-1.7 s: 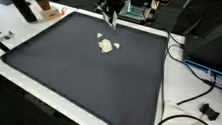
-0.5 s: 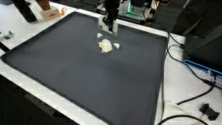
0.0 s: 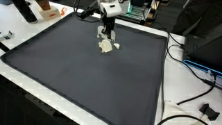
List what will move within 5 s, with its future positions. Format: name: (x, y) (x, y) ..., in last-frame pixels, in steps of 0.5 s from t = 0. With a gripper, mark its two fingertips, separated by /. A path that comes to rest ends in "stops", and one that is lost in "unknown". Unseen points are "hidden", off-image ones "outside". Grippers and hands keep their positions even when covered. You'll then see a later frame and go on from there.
gripper: (109, 39)/(109, 38) (109, 40)/(109, 40) (109, 41)/(109, 40) (105, 39)/(105, 39) (107, 40)/(107, 40) (111, 43)/(111, 42) (109, 42)/(109, 42) (104, 39)/(104, 39) (100, 37)/(100, 36) (101, 38)/(101, 37) (107, 41)/(107, 41)

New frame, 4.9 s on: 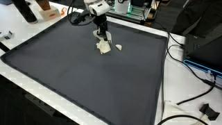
gripper: (106, 41)/(106, 40) (110, 41)/(110, 41) (118, 41)/(118, 41) (120, 37)/(120, 36) (117, 31)/(118, 31) (111, 27)/(112, 27) (110, 24)/(111, 25) (103, 23)/(104, 24) (95, 23)/(95, 24) (93, 26)/(94, 26) (94, 29)/(95, 29)

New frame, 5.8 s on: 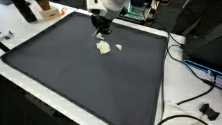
gripper: (96, 33)/(97, 33) (96, 35)/(96, 35) (95, 35)/(96, 35) (96, 35)/(97, 35) (97, 33)/(98, 33) (99, 30)/(99, 30) (102, 28)/(103, 28) (105, 28)/(106, 28) (109, 28)/(109, 28) stops

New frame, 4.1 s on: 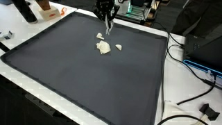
gripper: (109, 28)/(110, 28) (109, 29)/(110, 29) (110, 30)/(110, 30) (109, 32)/(109, 32) (108, 33)/(109, 33) (107, 34)/(107, 34) (106, 35)/(106, 35) (102, 35)/(102, 35) (101, 34)/(102, 34) (102, 29)/(102, 29) (105, 24)/(106, 24)

